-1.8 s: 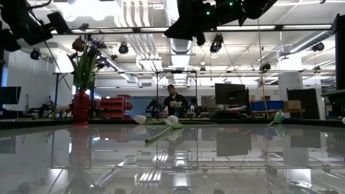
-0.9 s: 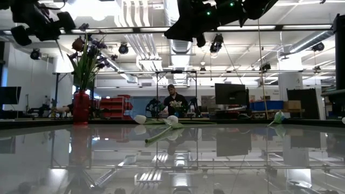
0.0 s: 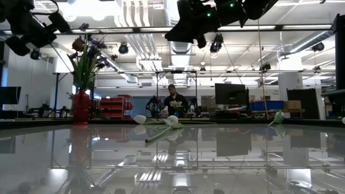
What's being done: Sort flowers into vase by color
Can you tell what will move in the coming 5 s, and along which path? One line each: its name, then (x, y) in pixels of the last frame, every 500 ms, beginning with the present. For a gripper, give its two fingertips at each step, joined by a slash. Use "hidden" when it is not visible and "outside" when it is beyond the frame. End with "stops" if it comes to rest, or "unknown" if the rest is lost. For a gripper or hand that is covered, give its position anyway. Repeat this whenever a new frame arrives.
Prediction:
red glass vase: (81, 108) (88, 108) stops
purple tulip: (45, 36) (46, 40) (54, 39) (64, 38) (77, 38) (89, 38) (95, 41) (94, 42) (88, 42) (75, 43) (74, 46)
robot's left gripper: (50, 43)/(50, 43) (54, 47)/(54, 47) (61, 44)/(61, 44) (68, 39)/(68, 39) (83, 32)/(83, 32) (94, 35)/(94, 35) (98, 37)/(98, 37) (98, 37)/(98, 37) (90, 36)/(90, 36) (75, 38)/(75, 38) (75, 43)/(75, 43)
robot's right gripper: (166, 37)/(167, 39) (166, 37)/(167, 39) (166, 37)/(168, 39) (166, 37)/(168, 39) (167, 38)/(168, 39) (167, 38)/(168, 39) (167, 39)/(169, 40) (168, 40)/(170, 42) (168, 40)/(170, 42) (169, 42)/(170, 43) (169, 44)/(171, 45)

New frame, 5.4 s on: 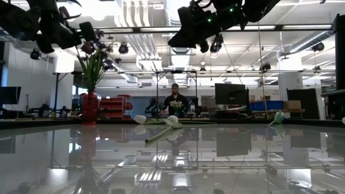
purple tulip: (76, 47) (81, 48) (81, 49) (79, 49) (78, 39) (89, 30) (95, 17) (97, 18) (97, 34) (97, 44) (97, 48)
robot's left gripper: (77, 43)/(77, 43) (83, 44)/(83, 44) (82, 46)/(82, 46) (80, 47)/(80, 47) (82, 35)/(82, 35) (94, 27)/(94, 27) (99, 15)/(99, 15) (103, 16)/(103, 16) (100, 28)/(100, 28) (100, 36)/(100, 36) (98, 43)/(98, 43)

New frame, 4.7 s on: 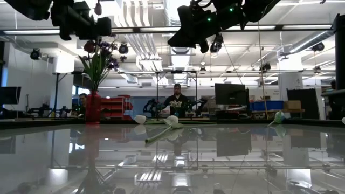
purple tulip: (97, 45) (96, 51) (95, 55) (97, 60) (99, 64) (97, 66) (96, 65) stops
robot's left gripper: (99, 38)/(99, 38) (98, 43)/(98, 43) (97, 47)/(97, 47) (98, 53)/(98, 53) (103, 59)/(103, 59) (98, 61)/(98, 61) (95, 56)/(100, 56) (96, 47)/(104, 48) (95, 47)/(104, 46) (97, 44)/(105, 43) (98, 48)/(101, 48)

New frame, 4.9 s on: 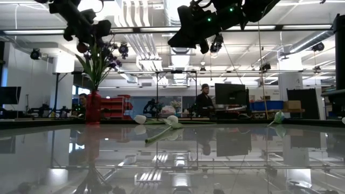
robot's left gripper: (99, 46)/(103, 46) (98, 49)/(101, 49) (99, 54)/(100, 54) (99, 58)/(99, 58) (98, 57)/(98, 57) (97, 62)/(99, 62) (95, 61)/(101, 61) (94, 60)/(103, 60) (96, 58)/(102, 58) (96, 57)/(100, 57) (94, 53)/(99, 52)

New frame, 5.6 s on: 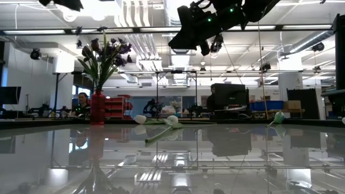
white tulip: (168, 128) (168, 128) (168, 128) (168, 128) (168, 128) (168, 128) (160, 126) (139, 82) (127, 38) hidden hidden
robot's left gripper: (82, 15)/(85, 13) outside (93, 7)/outside (112, 42)/(113, 37) (137, 85)/(145, 79) (166, 119)/(179, 115) (162, 134)/(173, 135) (163, 112)/(164, 112) (130, 16)/(130, 16) outside outside
robot's right gripper: (169, 45)/(171, 47) (163, 56)/(165, 58) (159, 59)/(161, 62) (169, 53)/(170, 55) (189, 59)/(191, 62) (224, 35)/(226, 39) (236, 33)/(238, 37) (231, 30)/(234, 34) (222, 28)/(224, 32) (191, 27)/(194, 31) (184, 31)/(187, 33)

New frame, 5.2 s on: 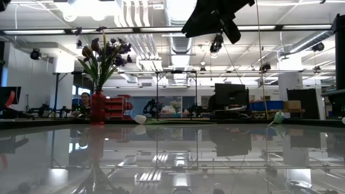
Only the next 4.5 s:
white tulip: (344, 121) (344, 121) (344, 121) (344, 121) (344, 121) (344, 121) (344, 121) (338, 119) (329, 117) (319, 115)
robot's left gripper: outside outside outside outside outside outside outside (97, 22)/(95, 16) (110, 13)/(108, 6) (119, 21)/(118, 16)
robot's right gripper: (184, 31)/(187, 34) (184, 31)/(187, 34) (184, 30)/(186, 34) (181, 27)/(186, 34) (180, 24)/(188, 37) (217, 87)/(225, 95) (311, 93)/(311, 95) outside outside outside

